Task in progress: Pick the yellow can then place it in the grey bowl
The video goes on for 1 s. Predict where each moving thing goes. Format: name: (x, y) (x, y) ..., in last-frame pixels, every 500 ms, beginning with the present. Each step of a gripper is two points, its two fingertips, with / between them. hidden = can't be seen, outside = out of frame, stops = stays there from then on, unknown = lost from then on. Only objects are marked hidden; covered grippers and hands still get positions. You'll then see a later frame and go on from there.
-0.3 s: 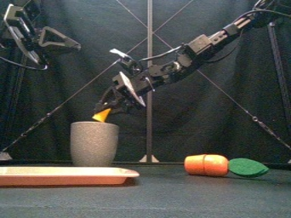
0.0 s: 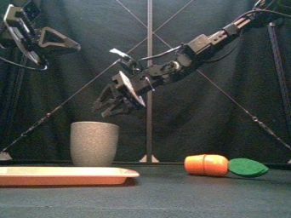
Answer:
right gripper: (92, 111)/(102, 116) (101, 102)/(110, 110) (149, 64)/(152, 76)

